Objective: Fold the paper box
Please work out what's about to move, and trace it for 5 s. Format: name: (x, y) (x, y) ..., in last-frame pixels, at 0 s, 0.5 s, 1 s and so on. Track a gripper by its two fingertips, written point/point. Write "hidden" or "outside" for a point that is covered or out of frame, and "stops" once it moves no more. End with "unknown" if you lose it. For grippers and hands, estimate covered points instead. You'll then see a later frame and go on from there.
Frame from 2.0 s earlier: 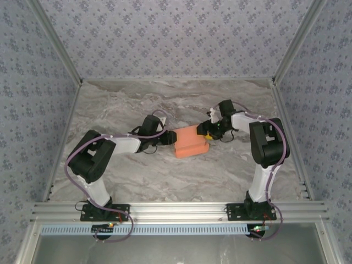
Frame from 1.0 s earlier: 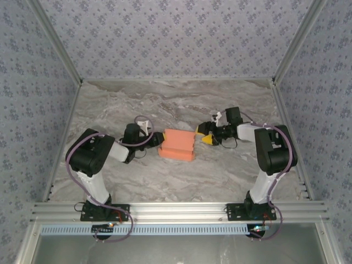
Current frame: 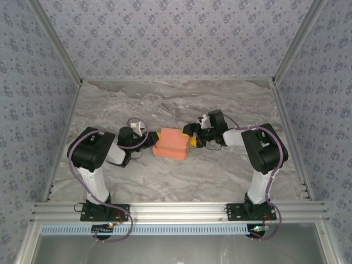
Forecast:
orange paper box: (173, 144) (175, 140) (193, 141) (208, 143) (208, 146) (208, 146) (208, 146) (207, 145) (201, 143) (197, 143) (197, 144)
robot's left gripper: (158, 136)/(160, 135) (154, 136)/(159, 133) (147, 124)/(155, 120) (156, 133)/(165, 136) (176, 138)/(182, 147) (193, 125)/(196, 139) (204, 131)/(202, 146) (205, 138)/(203, 149) (193, 135)/(193, 142) (187, 139)/(189, 146) (187, 141)/(189, 148)
robot's right gripper: (181, 133)/(187, 141) (181, 129)/(187, 132) (196, 125)/(204, 122) (198, 144)/(202, 136) (195, 148)/(199, 135) (205, 137)/(213, 125) (228, 119)/(242, 113) (227, 120)/(240, 116) (216, 134)/(227, 122) (205, 149)/(208, 130) (197, 150)/(198, 135)

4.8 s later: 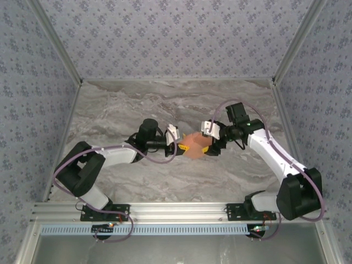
robot's left gripper: (187, 140)/(189, 148) (187, 138)/(189, 147) (175, 139)/(182, 154) (158, 133)/(171, 146) (160, 131)/(174, 141) (162, 122)/(175, 125) (169, 141)/(179, 143) (171, 139)/(179, 141) (171, 139)/(178, 141) (174, 139)/(177, 139) (174, 141)/(177, 142)
robot's right gripper: (202, 150)/(203, 132) (196, 147)/(197, 138) (190, 147)/(190, 139) (189, 150)/(189, 139) (188, 147)/(190, 133) (208, 128)/(220, 121) (211, 138)/(219, 140) (205, 140)/(212, 140) stops

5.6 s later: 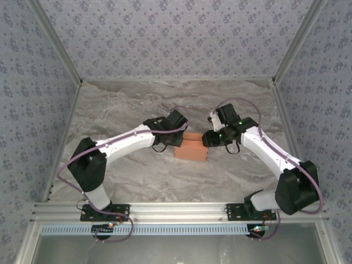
orange paper box: (191, 147) (193, 146) (192, 146) (191, 145) (186, 146) (182, 146) (181, 145) stops
robot's left gripper: (175, 139)/(177, 139) (175, 138)/(177, 138) (175, 137)/(177, 138) (174, 138)/(176, 138) (168, 138)/(170, 138) (164, 138)/(167, 138) (163, 140)/(165, 140) (162, 139)/(165, 139) (161, 140)/(163, 140) (161, 140)/(163, 140) (155, 140)/(164, 141)
robot's right gripper: (204, 143)/(212, 142) (208, 142)/(221, 132) (208, 138)/(215, 136) (208, 139)/(211, 138) (204, 140)/(204, 140) (196, 137)/(198, 136) (195, 140)/(198, 139) (201, 138)/(210, 131) (196, 152)/(198, 135) (191, 149)/(193, 132) (190, 149)/(190, 140)

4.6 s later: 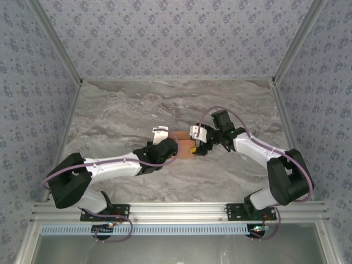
robot's left gripper: (161, 140)/(163, 140) (152, 141)/(166, 143) (142, 134)/(160, 132) (161, 138)/(170, 135) (164, 137)/(171, 134) (165, 140)/(173, 136) (165, 140)/(171, 138) (159, 141)/(173, 136) (159, 140)/(172, 133) (161, 140)/(171, 135) (160, 139)/(172, 132)
robot's right gripper: (190, 149)/(192, 133) (190, 149)/(190, 140) (190, 146)/(190, 138) (191, 146)/(191, 137) (191, 145)/(191, 137) (192, 148)/(191, 139) (192, 148)/(192, 139) (194, 148)/(193, 140) (193, 148)/(193, 140) (193, 149)/(193, 139) (197, 144)/(199, 132)

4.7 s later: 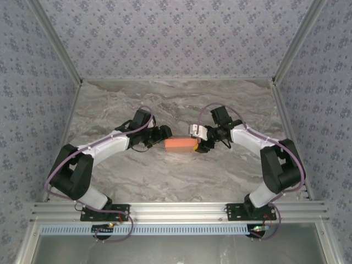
robot's left gripper: (160, 141)/(171, 135) (159, 139)/(173, 132) (160, 138)/(173, 131) (159, 139)/(174, 132) (158, 120)/(173, 124) (176, 126)/(182, 144) (177, 135)/(182, 149) (180, 137)/(184, 149) stops
robot's right gripper: (194, 148)/(194, 137) (200, 143)/(203, 131) (201, 135)/(206, 130) (197, 137)/(200, 134) (197, 133)/(199, 132) (197, 134)/(199, 132) (198, 133)/(198, 133) stops

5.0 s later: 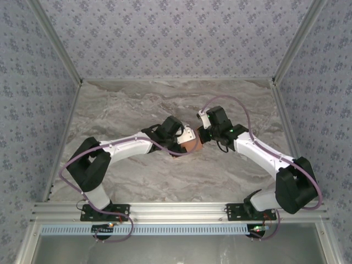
orange paper box: (185, 143) (185, 143) (186, 143) (188, 142) (194, 141) (193, 138) stops
robot's left gripper: (179, 135)/(185, 149) (179, 135)/(185, 149) (180, 135)/(185, 148) (182, 134)/(187, 147) (187, 133)/(191, 146) (186, 133)/(190, 146) stops
robot's right gripper: (199, 131)/(199, 131) (199, 131)/(199, 131) (200, 133)/(201, 133) (200, 135)/(205, 134) (205, 137)/(210, 136) (212, 137)/(217, 136) (206, 129)/(211, 125) (205, 127)/(205, 127) (206, 125)/(206, 125) (206, 125)/(206, 125) (207, 130)/(207, 130)

